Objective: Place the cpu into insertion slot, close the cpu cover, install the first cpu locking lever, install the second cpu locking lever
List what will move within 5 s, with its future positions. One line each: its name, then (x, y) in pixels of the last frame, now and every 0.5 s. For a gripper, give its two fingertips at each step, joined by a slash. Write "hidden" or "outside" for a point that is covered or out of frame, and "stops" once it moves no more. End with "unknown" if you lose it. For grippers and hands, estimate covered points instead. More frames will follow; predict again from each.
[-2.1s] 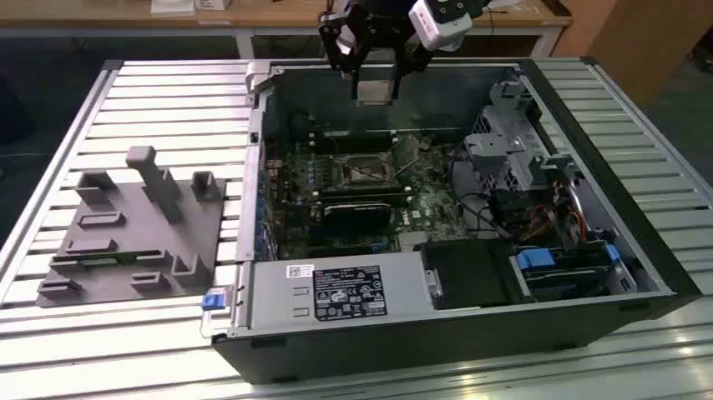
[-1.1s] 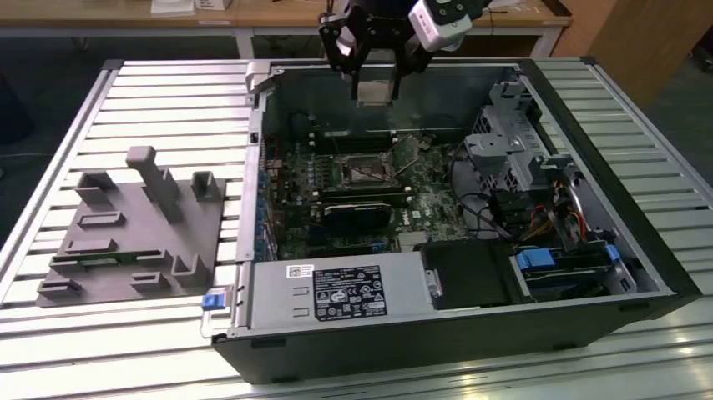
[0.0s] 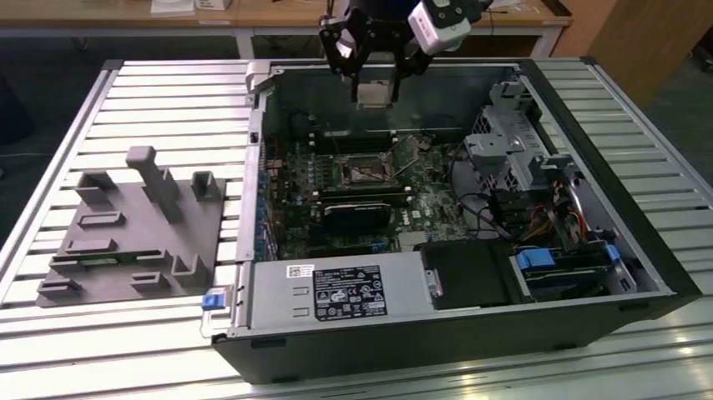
silver cpu chip: (373, 96) (373, 97) (373, 98) (372, 99) (372, 101) (372, 103) (373, 107) (374, 111) (375, 115) (375, 120) (375, 126)
gripper: (390, 110)/(358, 111) (390, 111)/(358, 112) (390, 112)/(358, 113) (390, 113)/(358, 114) (390, 115)/(358, 116) (389, 117)/(357, 117) (390, 119)/(358, 120) (390, 123)/(359, 124) (391, 127)/(360, 128) (391, 131)/(360, 133) (391, 136)/(361, 137)

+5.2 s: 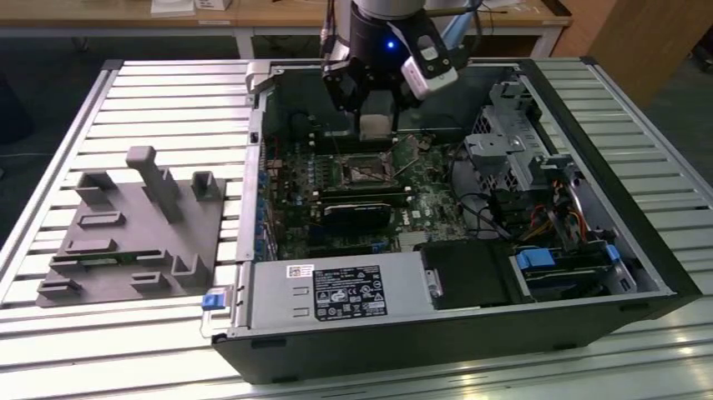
silver cpu chip: (375, 128) (375, 132) (375, 135) (374, 138) (374, 140) (373, 142) stops
gripper: (391, 137)/(361, 139) (391, 141)/(361, 143) (390, 143)/(361, 145) (390, 146)/(361, 148) (388, 149)/(360, 151) (387, 150)/(359, 152) stops

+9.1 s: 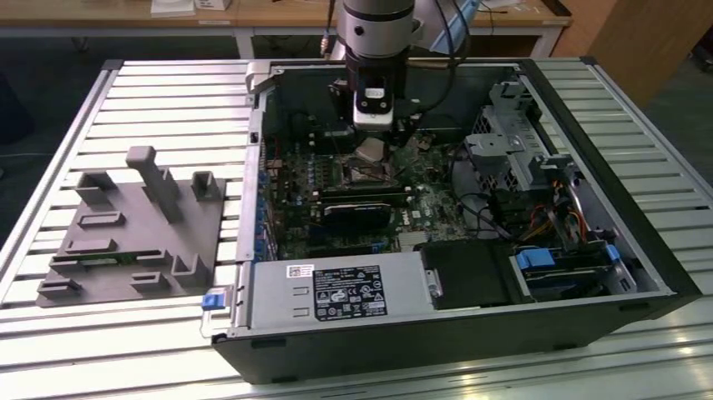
gripper: (388, 165)/(364, 154) (387, 166)/(364, 154) (387, 168)/(365, 154) (386, 169)/(366, 154) (385, 170)/(367, 154) (384, 172)/(369, 154) (383, 173)/(370, 155) (382, 174)/(371, 155) stops

